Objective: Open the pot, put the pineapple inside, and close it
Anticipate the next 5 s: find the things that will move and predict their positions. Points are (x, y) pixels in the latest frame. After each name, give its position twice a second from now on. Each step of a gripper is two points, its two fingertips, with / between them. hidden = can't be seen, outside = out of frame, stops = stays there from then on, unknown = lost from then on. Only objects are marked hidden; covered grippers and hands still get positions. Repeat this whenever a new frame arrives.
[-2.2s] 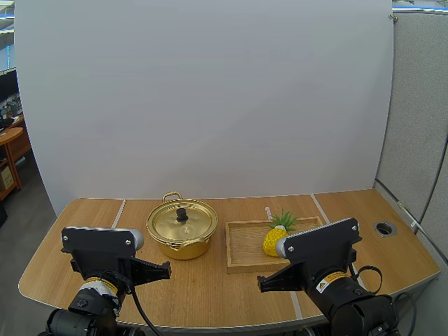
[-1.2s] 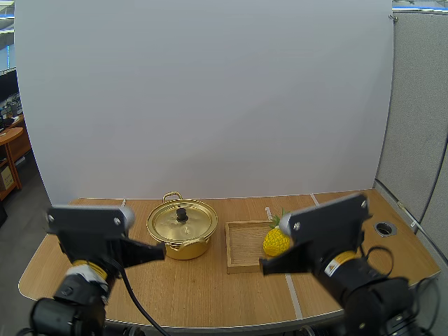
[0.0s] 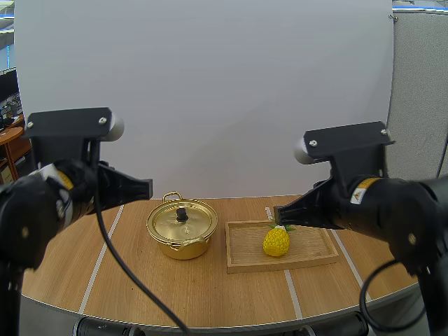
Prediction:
gold pot lid with black knob: (182, 221) (182, 221) (182, 221) (182, 221) (182, 221) (182, 221) (182, 221) (182, 221) (181, 220) (176, 177) (169, 116)
left gripper: (102, 165)/(106, 165) (126, 167)/(129, 168) (126, 166)/(145, 169) (127, 168)/(160, 173) (149, 181)/(176, 190) (164, 187)/(188, 196) (168, 199)/(190, 207) (172, 209)/(190, 216) (176, 209)/(185, 213) (170, 166)/(180, 170) (162, 106)/(173, 109)
right gripper: (313, 186)/(316, 185) (299, 194)/(302, 193) (288, 201)/(308, 198) (280, 206)/(317, 201) stops

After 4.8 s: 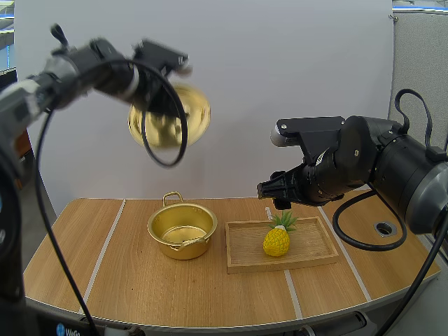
right gripper: (279, 207)/(316, 202) (276, 206)/(315, 202) (269, 201)/(311, 203) (271, 187)/(310, 199) (269, 207)/(305, 217) (268, 215)/(300, 226) (267, 220)/(297, 232) (262, 226)/(291, 238) (260, 236)/(289, 246) stops

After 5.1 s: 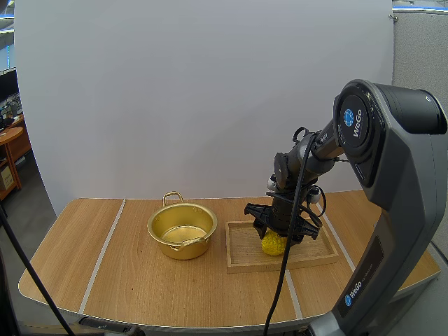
yellow toy pineapple: (277, 235) (275, 213) (214, 181) (187, 198) (188, 216) (184, 226) stops
right gripper: (261, 239)/(288, 246) (259, 218)/(288, 225) (199, 192)/(230, 186) (176, 211)/(204, 201) (178, 227)/(205, 217) (177, 239)/(202, 227) (171, 242)/(201, 229) (171, 235)/(201, 220) (167, 205)/(199, 193) (170, 185)/(201, 174) (179, 178)/(187, 175)

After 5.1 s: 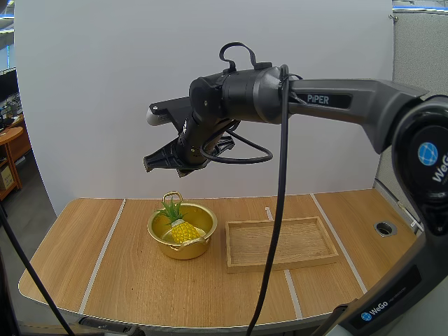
gold pot lid with black knob: hidden hidden hidden hidden hidden hidden hidden hidden (150, 0) (161, 34) (174, 102)
left gripper: outside outside outside outside outside outside outside outside outside (162, 45)/(173, 49) (168, 91)/(178, 95)
right gripper: (181, 176)/(184, 175) (175, 203)/(178, 202) (174, 215)/(178, 214) (182, 198)/(185, 196) (191, 172)/(195, 171) (200, 147)/(204, 146) (248, 157)/(252, 156) (298, 177)/(303, 176) (304, 189)/(309, 189) (303, 191)/(308, 190) (307, 190)/(312, 189)

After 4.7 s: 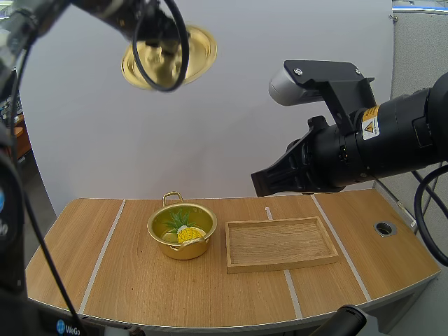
gold pot lid with black knob: (169, 57) (178, 132) (182, 183) (180, 200) (182, 215) (183, 219) stops
left gripper: (162, 45)/(173, 49) (171, 121)/(181, 125) (176, 172)/(186, 177) (175, 190)/(185, 194) (177, 205)/(186, 208) (178, 210)/(188, 213) (177, 211)/(189, 216) (173, 204)/(195, 213) (159, 161)/(190, 173) (128, 102)/(179, 121) (85, 78)/(162, 102)
right gripper: (304, 191)/(309, 190) (309, 189)/(314, 188) (309, 189)/(314, 188) (309, 189)/(314, 188) (309, 189)/(314, 188) (309, 189)/(314, 188) (309, 189)/(314, 188) (309, 189)/(314, 188) (307, 186)/(318, 185) (305, 169)/(341, 169) (325, 158)/(377, 158)

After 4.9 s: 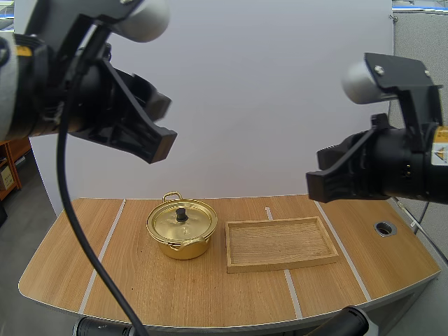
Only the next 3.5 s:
left gripper: (100, 77)/(169, 102) (25, 81)/(137, 102) (20, 107)/(105, 112) (39, 141)/(95, 137) (81, 183)/(114, 180) (101, 209)/(122, 208) (109, 221)/(122, 220) (116, 233)/(121, 233)
right gripper: (319, 158)/(371, 158) (347, 156)/(402, 156) (334, 148)/(388, 147) (313, 165)/(356, 162) (294, 210)/(316, 206) (294, 231)/(306, 229) (295, 237)/(303, 235) (296, 242)/(301, 241)

